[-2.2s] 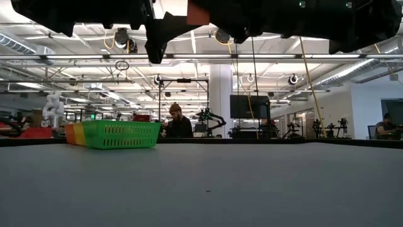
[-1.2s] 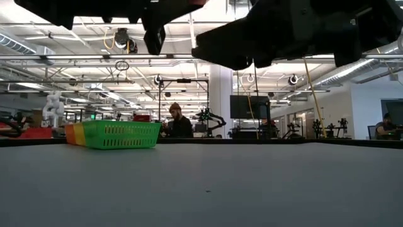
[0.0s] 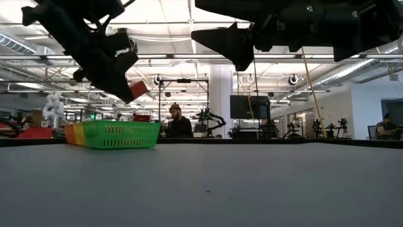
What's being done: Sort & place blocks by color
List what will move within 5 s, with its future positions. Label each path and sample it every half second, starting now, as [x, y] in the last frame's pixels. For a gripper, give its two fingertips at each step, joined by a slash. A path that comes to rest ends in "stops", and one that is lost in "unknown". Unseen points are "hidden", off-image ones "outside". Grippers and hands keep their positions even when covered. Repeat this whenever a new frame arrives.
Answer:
red block: [135, 91] [135, 99] [118, 127] [113, 134] stops
robot's left gripper: [129, 99]/[132, 99] [129, 106]/[132, 106] [125, 106]/[137, 106] [160, 78]/[171, 69] [172, 56]/[181, 41] [174, 55]/[183, 40] [173, 53]/[181, 37] [171, 49]/[178, 29] [169, 46]/[175, 23] [168, 43]/[174, 20] [187, 20]/outside
robot's right gripper: [194, 9]/[192, 40] [193, 12]/[192, 42] [192, 15]/[192, 43] [204, 41]/[207, 58] [348, 41]/[335, 71] outside outside outside outside outside [344, 38]/[341, 50]

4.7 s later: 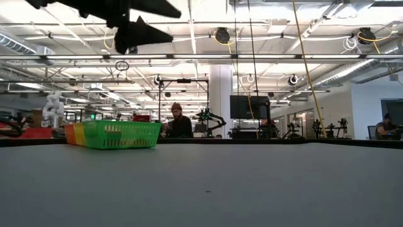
green block: hidden [274, 18] [233, 23] [206, 29] [202, 36] [202, 37] [196, 42] [166, 62] [121, 91] [120, 111] [137, 122]
robot's left gripper: [173, 39]/[180, 17] [193, 18]/outside [196, 7]/outside [202, 20]/[204, 8] [210, 34]/[213, 22] [213, 32]/[217, 19] [213, 31]/[214, 27] [184, 53]/[187, 51] [130, 92]/[134, 94] [125, 104]/[130, 106] [124, 104]/[138, 107]
robot's right gripper: outside [268, 16]/[266, 25] [212, 30]/[212, 35] [199, 37]/[199, 42] [197, 33]/[197, 39] [198, 36]/[197, 41] [198, 38]/[198, 45] [200, 43]/[200, 57] stops

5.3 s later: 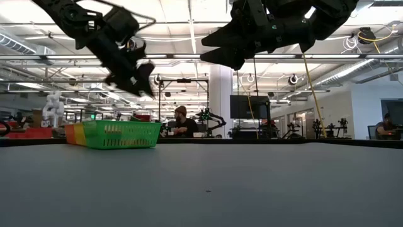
robot's left gripper: [140, 97]/[152, 97] [163, 108]/[171, 106] [146, 122]/[156, 122] [137, 117]/[146, 117] [145, 116]/[153, 115] [126, 121]/[136, 123] [141, 104]/[148, 104] [178, 42]/[178, 31] [173, 40]/[172, 34] [140, 46]/[140, 45] [109, 59]/[109, 59]
robot's right gripper: [200, 43]/[200, 58] [200, 42]/[200, 57] [200, 43]/[200, 57] [201, 46]/[201, 60] [201, 45]/[201, 59] [201, 45]/[201, 59] [201, 46]/[201, 60] [197, 41]/[201, 54] [218, 33]/[218, 44] [273, 53]/[273, 53] [298, 61]/[298, 61]

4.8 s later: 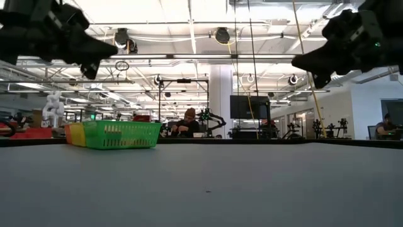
robot's left gripper: [119, 49]/[119, 49] [107, 56]/[107, 56] [103, 66]/[103, 66] [92, 60]/[92, 60] [91, 59]/[91, 59] [94, 49]/[94, 49] [95, 62]/[94, 61] stops
robot's right gripper: [292, 60]/[292, 60] [299, 61]/[299, 61] [310, 55]/[310, 55] [319, 49]/[319, 49] [325, 47]/[325, 47] stops

